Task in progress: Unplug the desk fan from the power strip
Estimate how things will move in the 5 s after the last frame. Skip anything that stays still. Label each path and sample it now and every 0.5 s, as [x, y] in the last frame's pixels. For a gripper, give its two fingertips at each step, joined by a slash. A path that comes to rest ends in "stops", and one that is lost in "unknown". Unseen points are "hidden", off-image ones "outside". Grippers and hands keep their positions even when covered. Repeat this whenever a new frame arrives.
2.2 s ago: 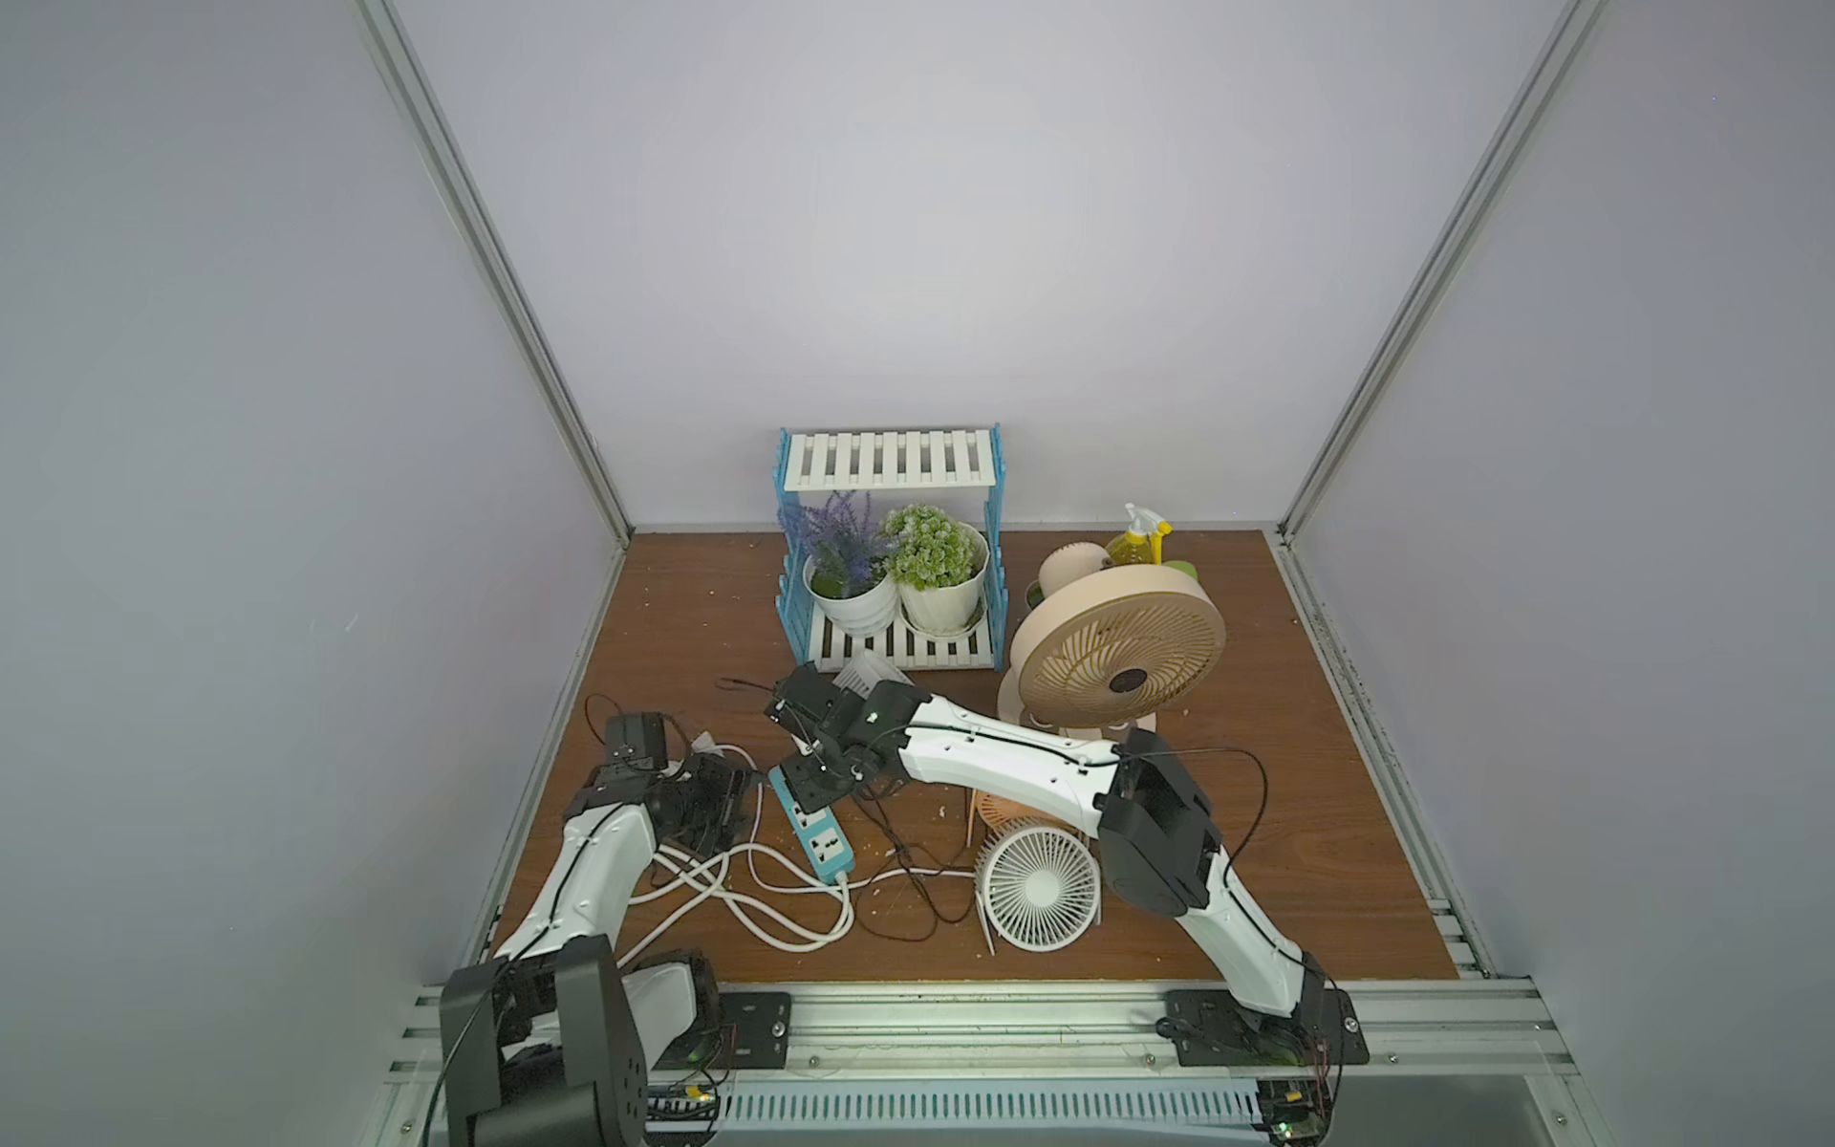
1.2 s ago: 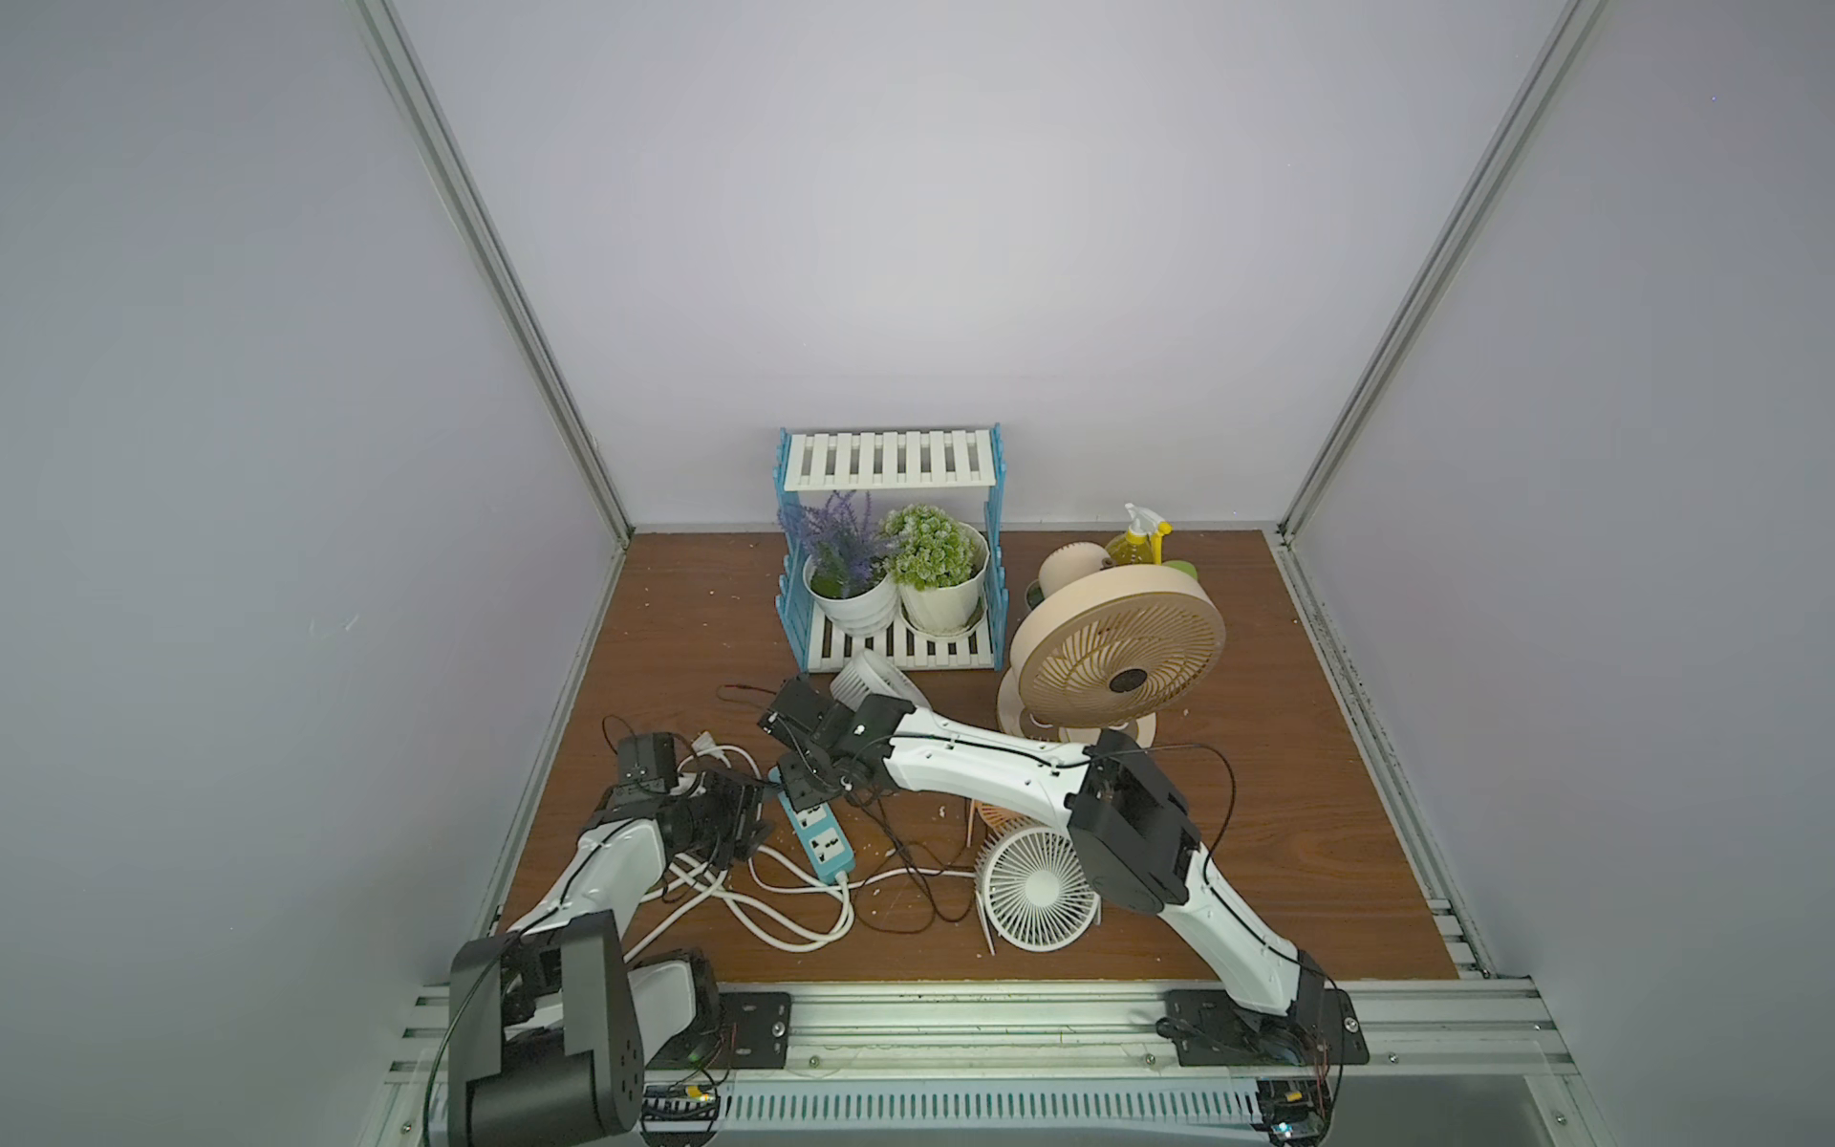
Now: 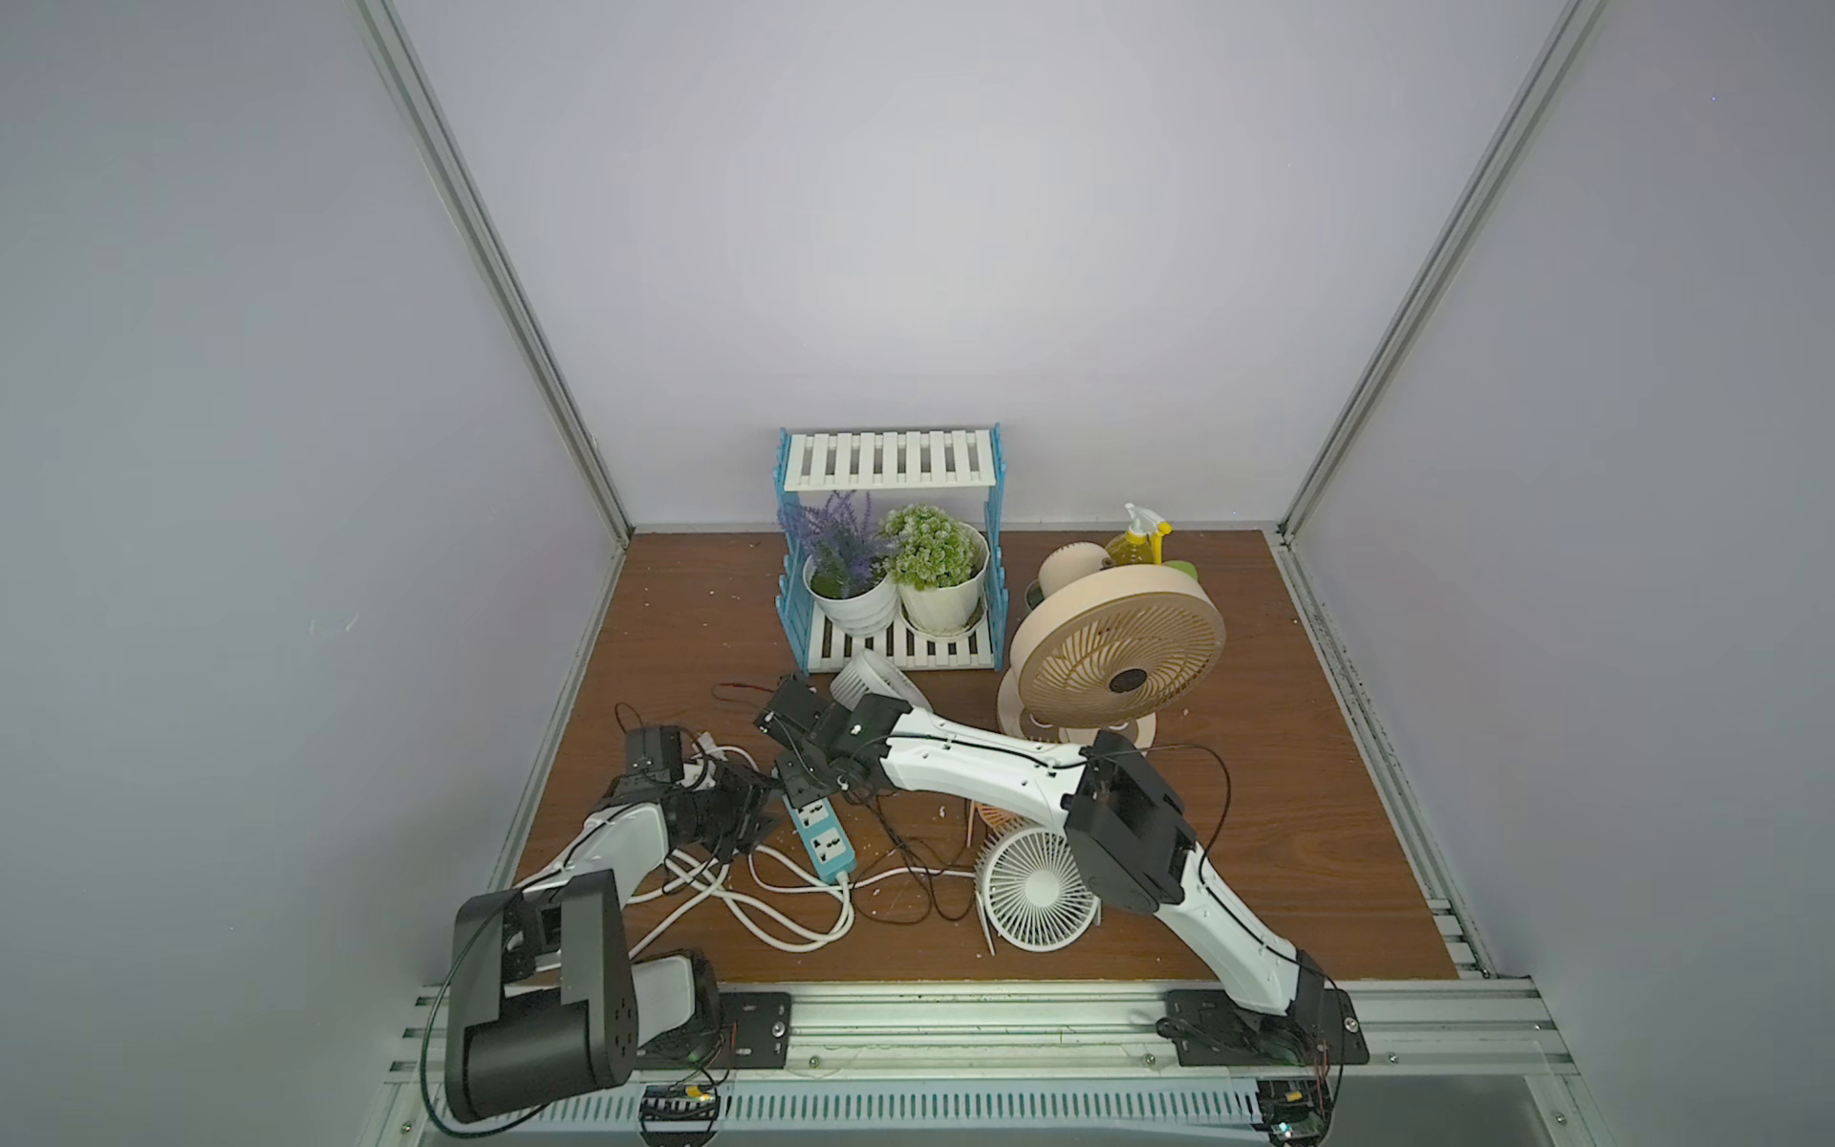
right gripper: [791, 783]/[811, 794] [791, 784]/[811, 796] [791, 786]/[811, 797] [832, 774]/[853, 793] [872, 766]/[895, 790] [842, 768]/[864, 789] [797, 774]/[817, 789] [794, 771]/[814, 783] [793, 777]/[813, 787] stops

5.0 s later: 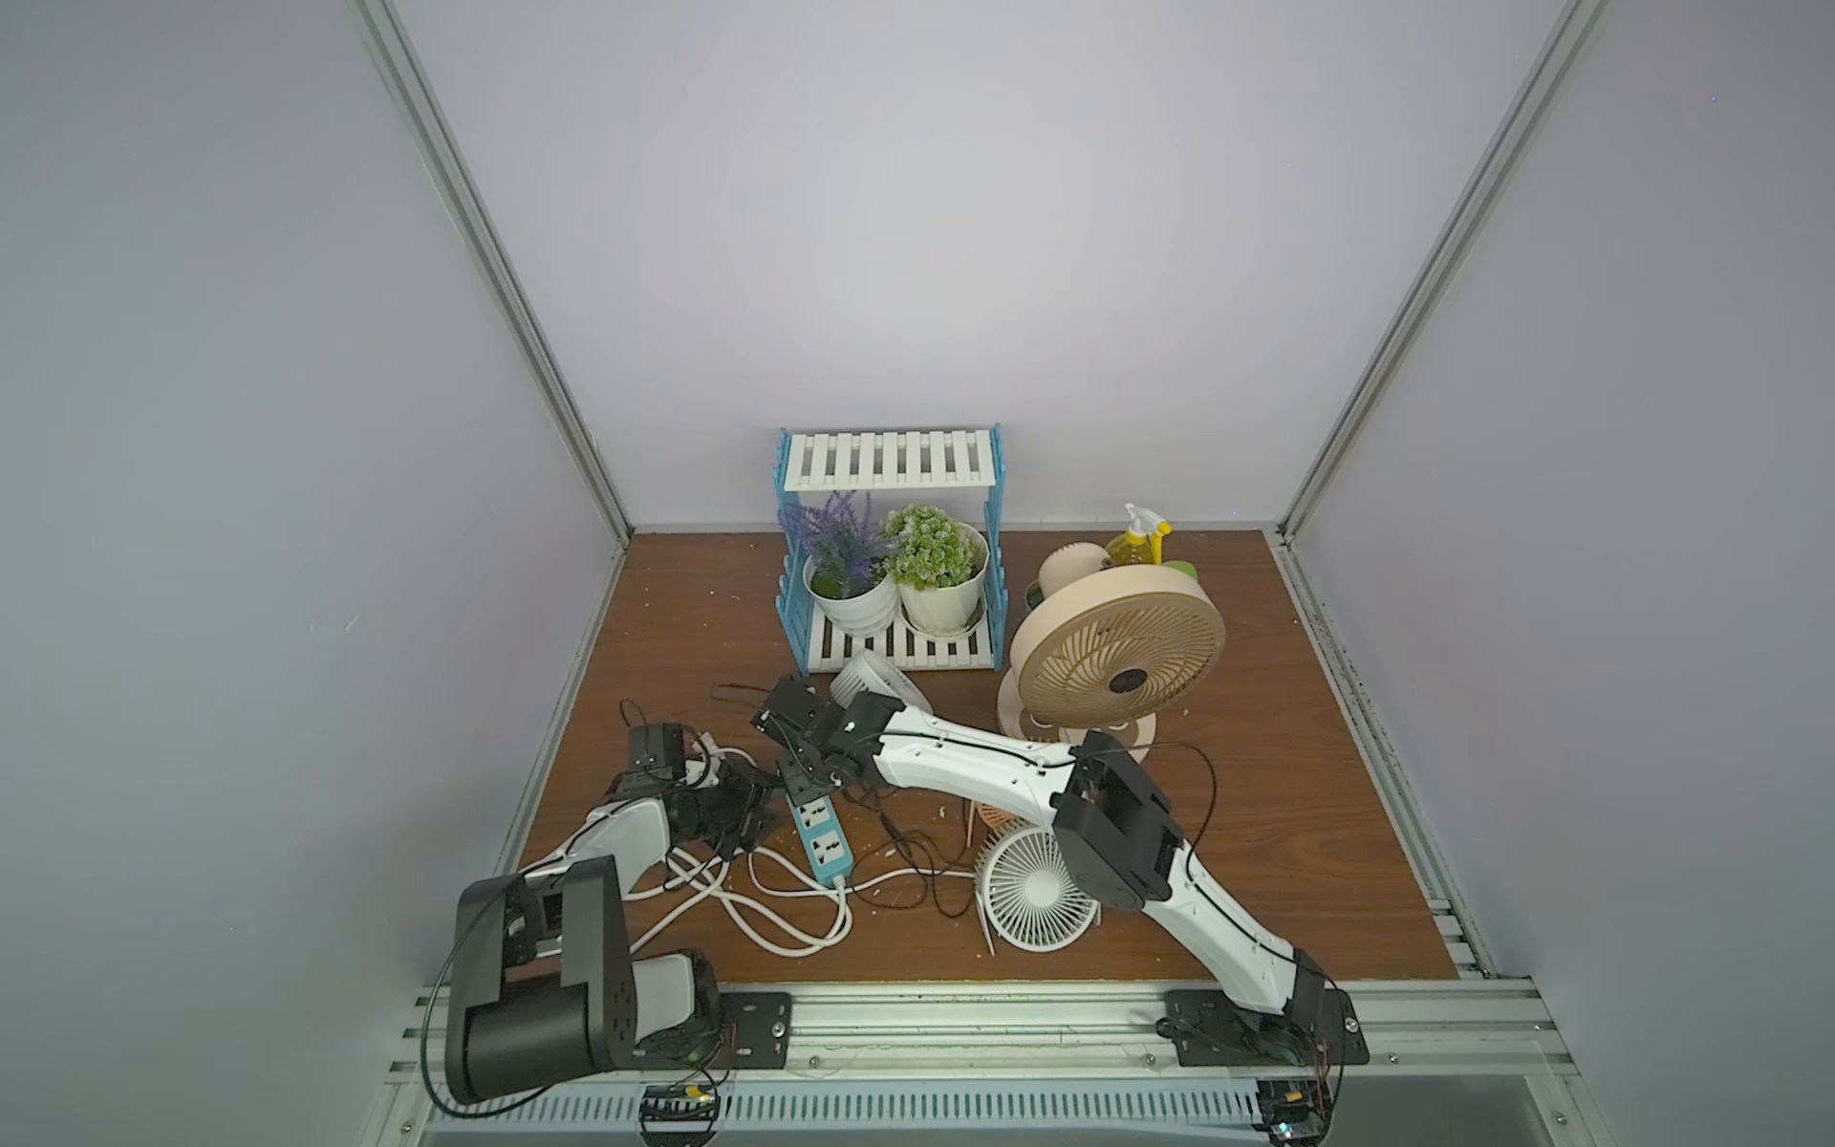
right gripper: [794, 789]/[814, 791] [794, 789]/[814, 791] [794, 789]/[814, 791] [794, 791]/[814, 791] [794, 795]/[814, 795] [794, 797]/[814, 797] [793, 796]/[813, 796] [790, 791]/[810, 793] [786, 787]/[806, 789] [863, 816]/[887, 831] [960, 854]/[989, 883]

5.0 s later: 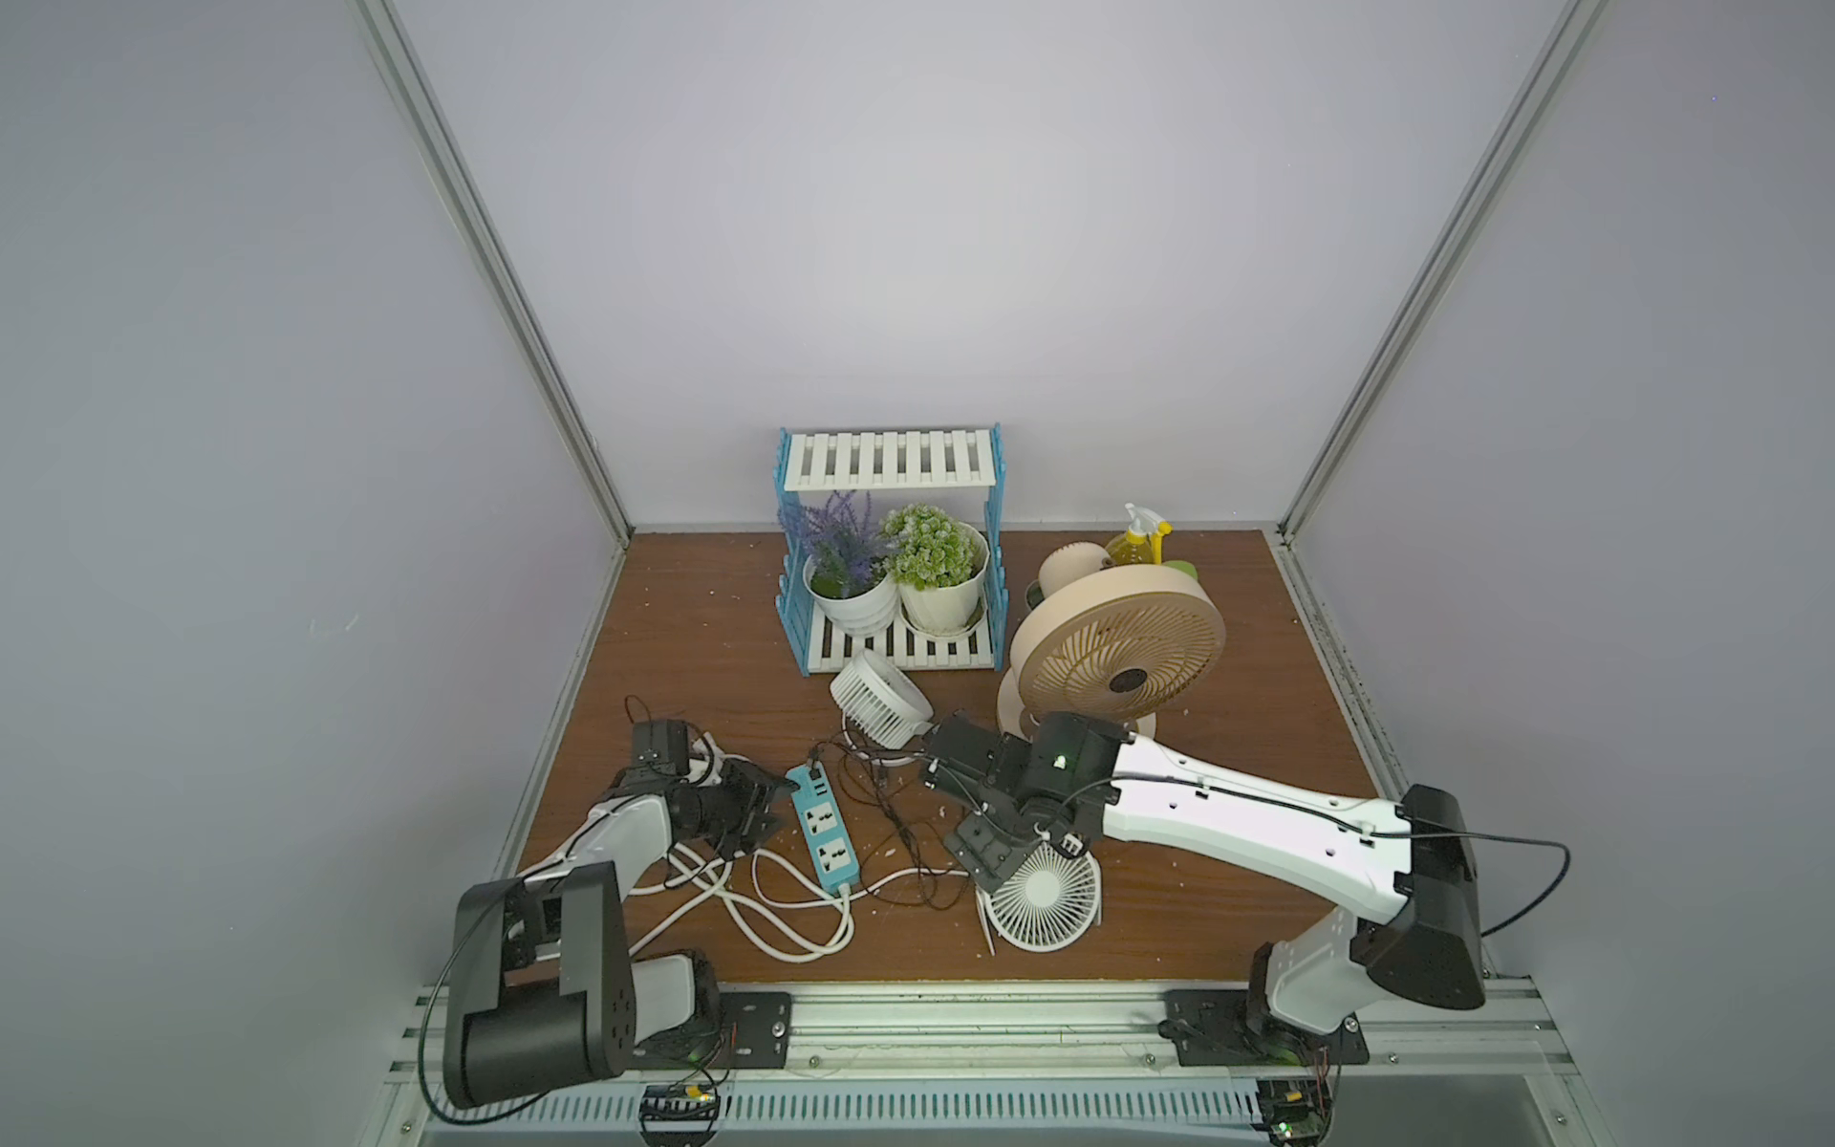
round white desk fan: [1038, 889] [1038, 889] [1038, 889] [1058, 897] [1133, 912] [1133, 912] [1133, 912] [1133, 912] [1133, 912] [1144, 902] [1162, 889]
thin black fan cable: [903, 832] [903, 832] [903, 832] [907, 832] [923, 832] [923, 832] [923, 832] [926, 832] [926, 823] [943, 811] [943, 813]
left gripper: [794, 786]/[777, 832] [791, 791]/[760, 849] [831, 826]/[794, 883] [838, 809]/[802, 859] [831, 797]/[800, 840] [831, 797]/[800, 840] [831, 797]/[800, 840] [831, 797]/[800, 840] [831, 797]/[800, 840] [815, 783]/[788, 823] [811, 781]/[785, 821]
right gripper: [960, 855]/[989, 883] [946, 880]/[978, 909] [952, 886]/[983, 915] [977, 896]/[1008, 921] [1049, 895]/[1078, 918] [955, 900]/[983, 926] [917, 863]/[946, 886] [915, 858]/[944, 881] [960, 843]/[992, 869] [1104, 802]/[1126, 835] [1082, 818]/[1106, 849]

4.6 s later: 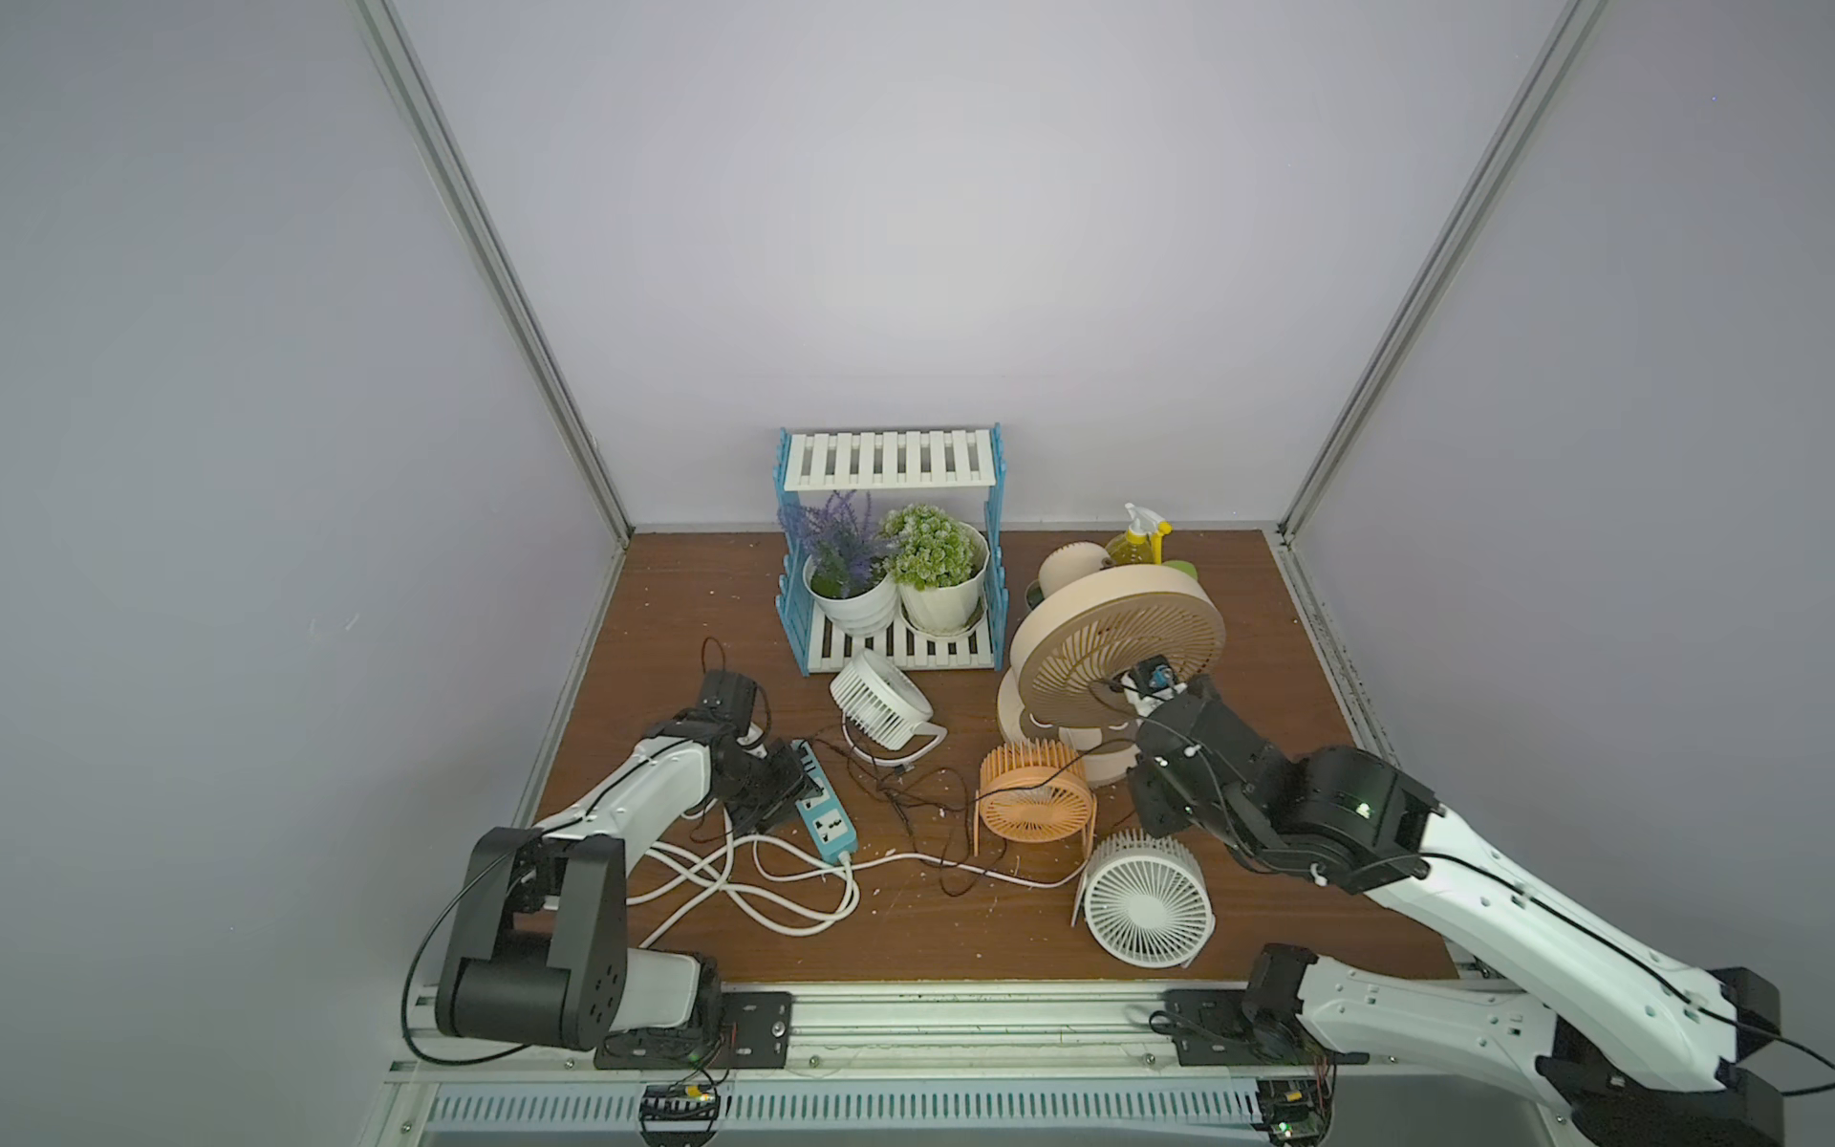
round white desk fan: [1147, 900] [1166, 886] [1185, 872] stops
right gripper: [1133, 794]/[1153, 829] [1069, 824]/[1094, 854] [1006, 854]/[1036, 879] [975, 871]/[1006, 893] [966, 880]/[995, 900] [971, 899]/[1000, 917] [967, 906]/[998, 920] [1025, 909]/[1054, 932] [1094, 887]/[1118, 918] [1142, 802]/[1161, 833] [1152, 858]/[1178, 897]

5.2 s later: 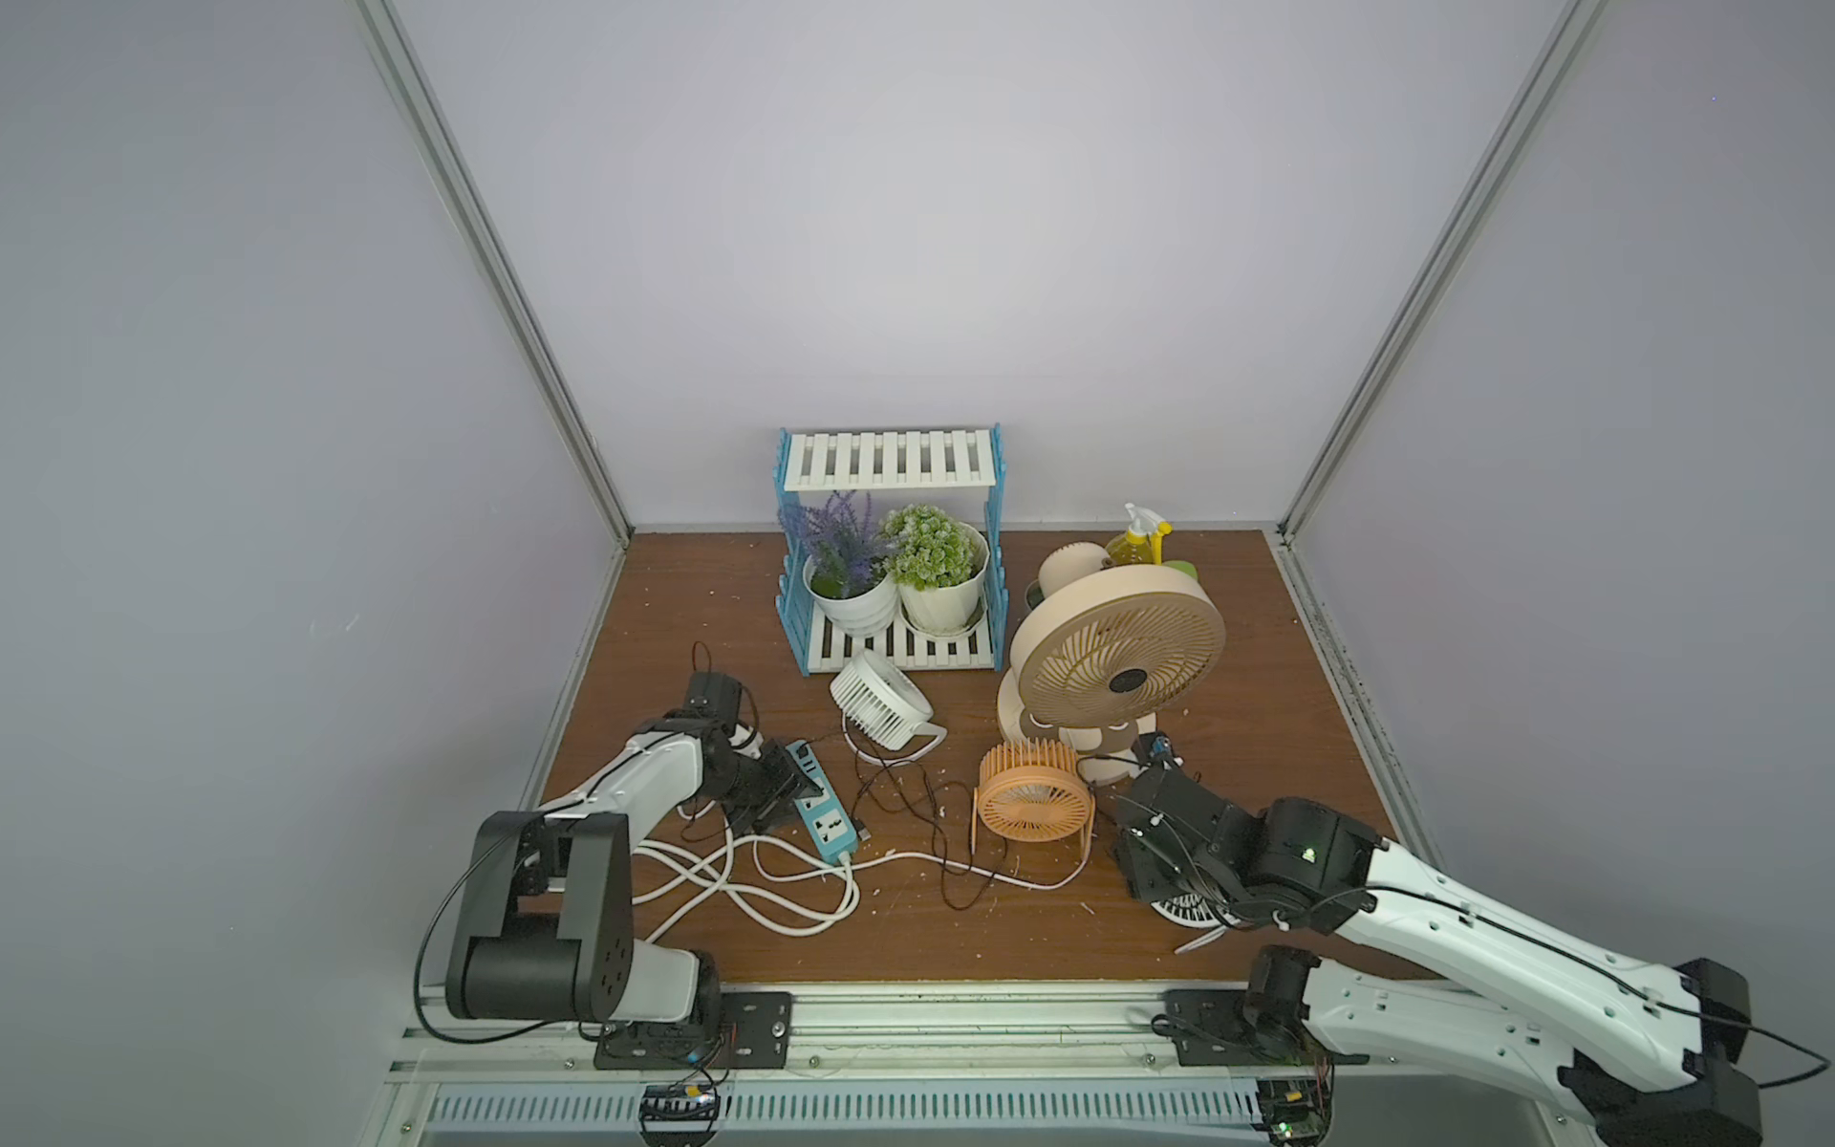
round white desk fan: [1193, 866] [1193, 866] [1227, 846] [1267, 826] stops
orange desk fan: [1032, 794] [1032, 794] [1032, 794] [1032, 794] [1032, 794] [1032, 794] [1088, 805] [1139, 822] [1162, 838] stops
right gripper: [1121, 866]/[1147, 900] [1092, 923]/[1118, 958] [1153, 895]/[1181, 918] [1178, 855]/[1207, 877] [1153, 829]/[1176, 869] [975, 803]/[1004, 832] [989, 808]/[1016, 835] [1013, 816]/[1038, 843] [988, 814]/[1014, 841] [907, 790]/[933, 814] [878, 774]/[905, 798]

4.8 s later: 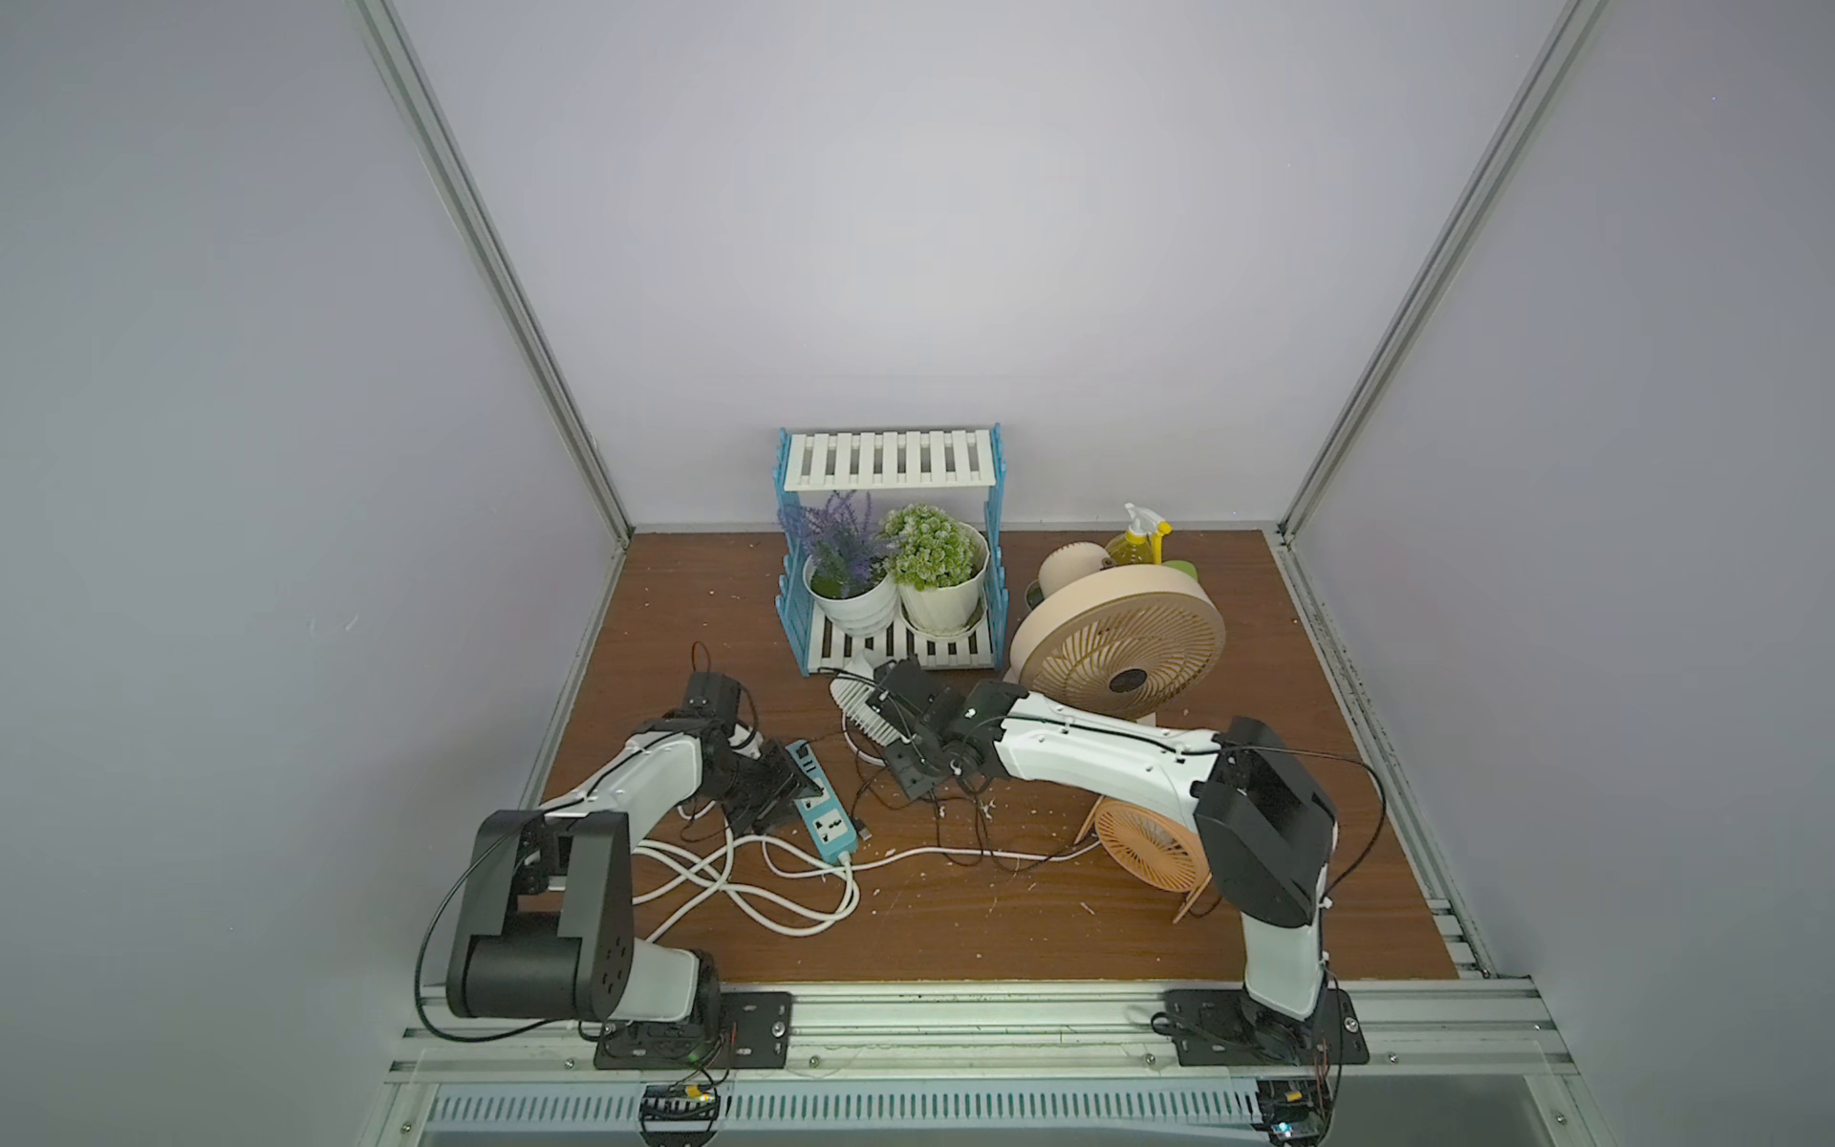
coiled white power cord: [740, 872] [735, 869] [731, 866] [736, 865] [740, 864] [748, 866] [763, 873] [770, 876] [776, 877] [793, 879] [807, 877]
left gripper: [811, 783]/[783, 823] [787, 760]/[750, 810] [763, 737]/[717, 797] [737, 752]/[696, 819] [712, 768]/[675, 841] [706, 779]/[674, 854] [729, 782]/[705, 852] [752, 790]/[726, 859] [775, 798]/[745, 867] [804, 809]/[777, 875] [818, 812]/[792, 873]
right gripper: [892, 774]/[917, 797] [859, 773]/[886, 799] [826, 771]/[854, 800] [822, 800]/[851, 827] [819, 829]/[848, 853] [814, 829]/[841, 852] [805, 786]/[831, 809] stops

